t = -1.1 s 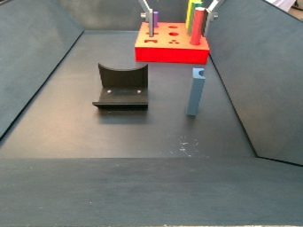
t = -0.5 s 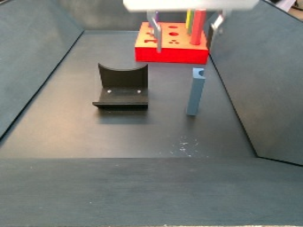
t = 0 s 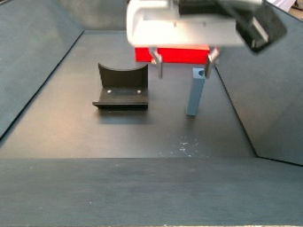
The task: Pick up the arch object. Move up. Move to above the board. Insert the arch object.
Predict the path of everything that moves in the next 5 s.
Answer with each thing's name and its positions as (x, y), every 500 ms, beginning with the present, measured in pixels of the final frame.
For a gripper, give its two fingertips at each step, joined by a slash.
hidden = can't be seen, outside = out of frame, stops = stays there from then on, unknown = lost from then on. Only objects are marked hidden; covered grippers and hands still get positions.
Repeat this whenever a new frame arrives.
blue arch peg: (196, 92) (196, 92) (187, 90) (185, 89) (186, 77) (188, 55) (190, 27) hidden hidden hidden hidden
gripper: (164, 77)/(204, 77) (167, 90)/(204, 91) (177, 89)/(194, 89) (175, 87)/(192, 88) (176, 77)/(194, 77) (177, 54)/(197, 54) (178, 21)/(200, 20) outside outside outside outside

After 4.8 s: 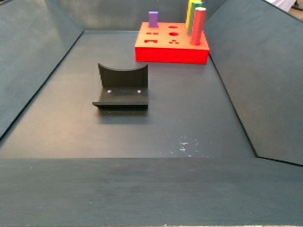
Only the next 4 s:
blue arch peg: hidden hidden hidden hidden hidden (160, 3) (160, 8) (154, 21) (154, 23)
gripper: outside outside outside outside outside outside outside/(160, 2) (151, 16)/(153, 21) (150, 19)/(151, 24)

